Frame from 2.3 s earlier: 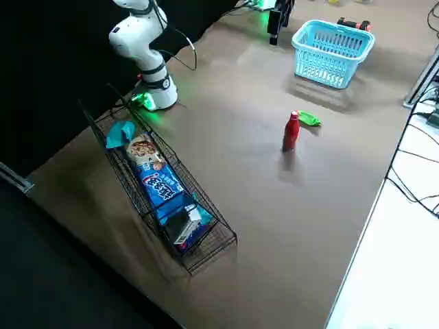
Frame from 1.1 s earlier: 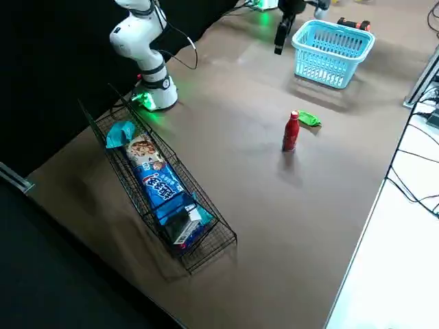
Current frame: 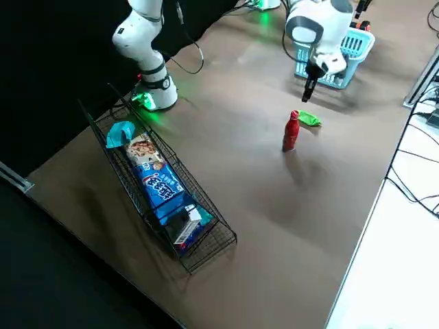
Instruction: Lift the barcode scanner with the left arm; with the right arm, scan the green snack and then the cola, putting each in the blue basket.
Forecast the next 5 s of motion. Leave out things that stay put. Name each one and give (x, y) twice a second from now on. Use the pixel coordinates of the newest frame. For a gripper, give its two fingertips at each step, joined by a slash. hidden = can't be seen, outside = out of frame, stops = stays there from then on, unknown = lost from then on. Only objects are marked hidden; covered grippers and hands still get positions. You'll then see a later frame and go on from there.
green snack packet: (309, 119) (309, 119) (309, 119) (310, 119) (311, 115) (317, 84) (325, 55) (335, 37) (346, 28) (357, 18) hidden
left gripper: (304, 101)/(309, 93) (304, 111)/(309, 102) (305, 120)/(309, 111) (305, 118)/(309, 112) (306, 113)/(309, 109) (314, 83)/(317, 78) (319, 54)/(323, 49) (327, 37)/(332, 32) (337, 28)/(341, 24) (348, 20)/(351, 15) (346, 23)/(349, 18)
right gripper: (356, 19)/(364, 10) (354, 23)/(361, 16) (351, 27)/(359, 23) (351, 28)/(358, 23) (351, 28)/(357, 23) (352, 27)/(355, 24) (352, 27)/(355, 24) outside outside outside outside

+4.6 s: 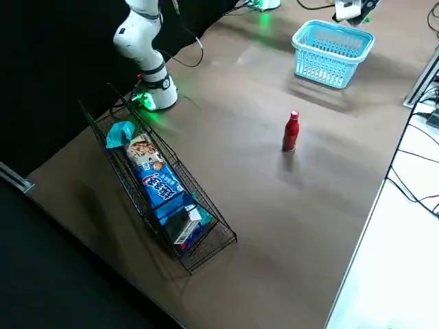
green snack packet: (359, 16) hidden hidden hidden hidden hidden hidden hidden (341, 53) (339, 57) (335, 62)
left gripper: (350, 18)/(353, 13) (345, 24)/(348, 19) (347, 14)/(349, 9) (347, 11)/(350, 6) (347, 11)/(350, 6) (347, 11)/(350, 6) (345, 15)/(348, 11) (341, 29)/(344, 24) (338, 49)/(343, 42) (334, 56)/(339, 47) (330, 58)/(335, 47)

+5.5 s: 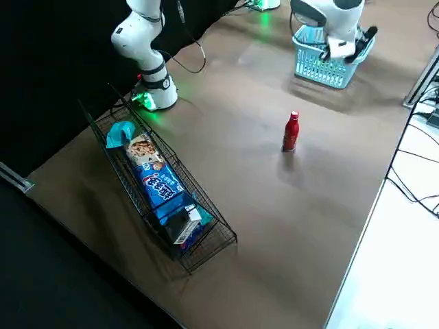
red cola bottle: (291, 132) (291, 132) (291, 132) (291, 132) (291, 132) (290, 132) (289, 132) (298, 106) (310, 71) (322, 37) (331, 24)
left gripper: (325, 60)/(331, 48) (305, 97)/(303, 89) (298, 109)/(294, 101) (294, 115)/(290, 107) (291, 119)/(288, 111) (291, 120)/(289, 114) (291, 121)/(289, 117) (300, 96)/(299, 92) (314, 63)/(312, 58) (326, 31)/(324, 27) outside

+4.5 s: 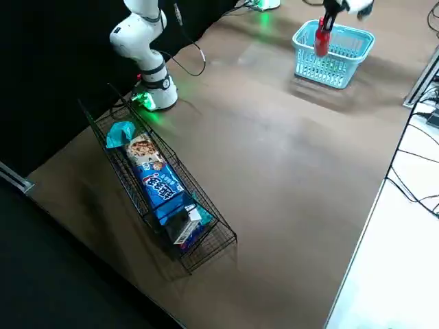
red cola bottle: (322, 38) (330, 25) (339, 11) (345, 2) (346, 3) (346, 3) (338, 8) (323, 18) (311, 28) (308, 41) (310, 50)
black and orange barcode scanner: hidden hidden hidden hidden hidden hidden hidden (370, 1) (367, 6) (360, 15) (354, 21)
left gripper: (326, 31)/(324, 27) outside outside outside outside outside outside (320, 12)/(318, 8) (316, 19)/(314, 15) (313, 32)/(311, 29) (314, 43)/(312, 40)

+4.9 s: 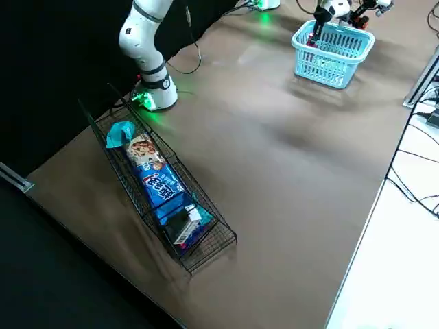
left gripper: (313, 43)/(311, 39) (315, 46)/(313, 42) (315, 47)/(313, 43) (314, 47)/(313, 43) (314, 47)/(313, 43) (315, 47)/(315, 39) (318, 52)/(320, 40) (322, 59)/(327, 45) (323, 65)/(330, 49) (303, 60)/(313, 44) (284, 55)/(295, 38)

